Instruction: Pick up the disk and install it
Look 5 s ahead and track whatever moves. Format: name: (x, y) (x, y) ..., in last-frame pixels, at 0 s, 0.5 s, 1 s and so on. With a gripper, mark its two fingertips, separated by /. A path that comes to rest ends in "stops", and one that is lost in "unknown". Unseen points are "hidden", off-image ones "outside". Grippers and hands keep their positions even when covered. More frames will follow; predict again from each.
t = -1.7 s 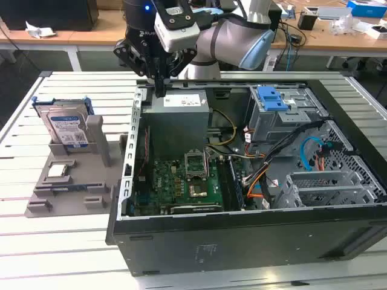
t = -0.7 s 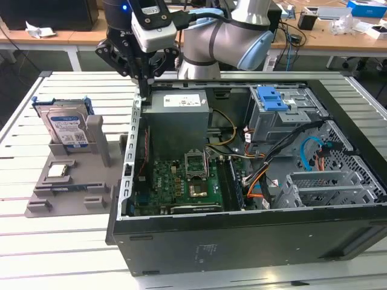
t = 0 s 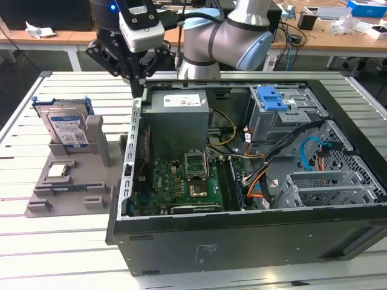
gripper: (134, 93)/(134, 93) (126, 93)/(126, 93) (115, 93)/(115, 93) (105, 92)/(104, 92) (92, 91)/(91, 91) (76, 92)/(76, 92) (60, 92)/(60, 92) (46, 93)/(46, 93) (36, 94)/(36, 94) (27, 95)/(26, 95) (23, 97)/(23, 97)

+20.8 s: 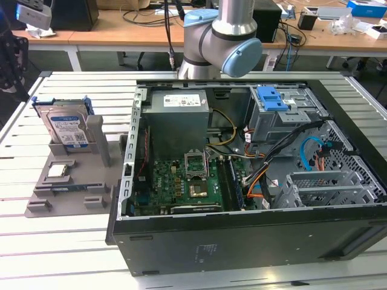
gripper: (19, 98)/(19, 98) (19, 98)/(18, 98) (18, 98)/(18, 98) (18, 98)/(18, 98) (18, 98)/(18, 98) (18, 98)/(18, 98) (18, 98)/(18, 98) (18, 98)/(18, 98) (19, 96)/(16, 101) (21, 91)/(13, 104) (21, 91)/(13, 104)

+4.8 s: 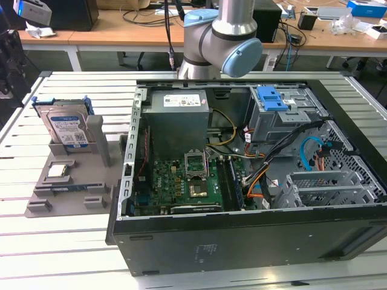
gripper: (21, 91)/(13, 104) (21, 92)/(14, 105) (23, 92)/(15, 105) (27, 88)/(20, 101) (31, 86)/(24, 98) (38, 88)/(31, 99) (47, 93)/(40, 105) (50, 96)/(44, 108) (52, 100)/(46, 112) (55, 104)/(49, 115) (58, 108)/(52, 120)

